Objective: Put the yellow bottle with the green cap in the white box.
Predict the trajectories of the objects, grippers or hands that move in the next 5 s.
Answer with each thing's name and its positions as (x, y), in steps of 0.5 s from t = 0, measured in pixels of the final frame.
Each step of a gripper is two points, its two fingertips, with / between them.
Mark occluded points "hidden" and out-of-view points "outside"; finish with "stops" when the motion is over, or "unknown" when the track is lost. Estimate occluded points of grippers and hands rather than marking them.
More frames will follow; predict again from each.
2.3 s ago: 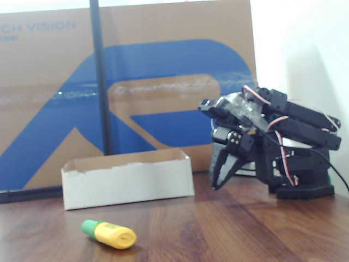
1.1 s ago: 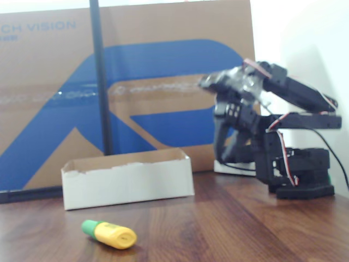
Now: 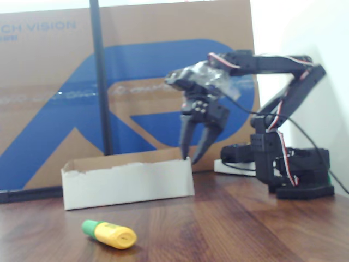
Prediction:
black robot gripper: (184, 159)/(193, 163) (164, 160)/(179, 166) (143, 162)/(164, 169) (123, 167)/(151, 176) (104, 176)/(140, 190) (83, 180)/(126, 201) (95, 187)/(138, 204) (122, 198)/(158, 203) (111, 205)/(149, 209) (100, 213)/(139, 215) (99, 208)/(141, 212)

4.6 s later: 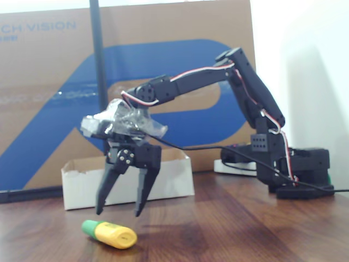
yellow bottle with green cap: (110, 234) (110, 234) (110, 234) (110, 234) (110, 234) (110, 234) (114, 233) (119, 231) (124, 230) (118, 212) (111, 194)
black robot gripper: (98, 214)/(137, 216) (99, 206)/(142, 211) (99, 202)/(145, 210) (94, 212)/(141, 221) (81, 217)/(131, 227) (77, 212)/(126, 225) (84, 217)/(125, 225) (92, 225)/(125, 225) (101, 233)/(124, 226) (96, 214)/(119, 207) (90, 195)/(113, 189)

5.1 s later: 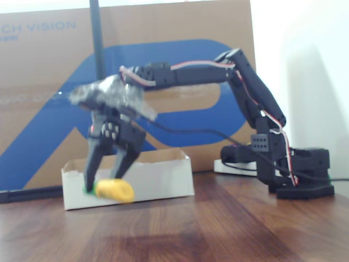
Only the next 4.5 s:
yellow bottle with green cap: (110, 190) (108, 172) (106, 154) (104, 135) (123, 141) hidden hidden hidden hidden hidden
black robot gripper: (89, 192)/(112, 185) (93, 172)/(113, 171) (97, 153)/(113, 158) (101, 134)/(113, 144) (126, 139)/(134, 150) (132, 140)/(140, 151) (135, 135)/(142, 144) (140, 125)/(143, 130) (151, 128)/(153, 132) (172, 153)/(175, 156)

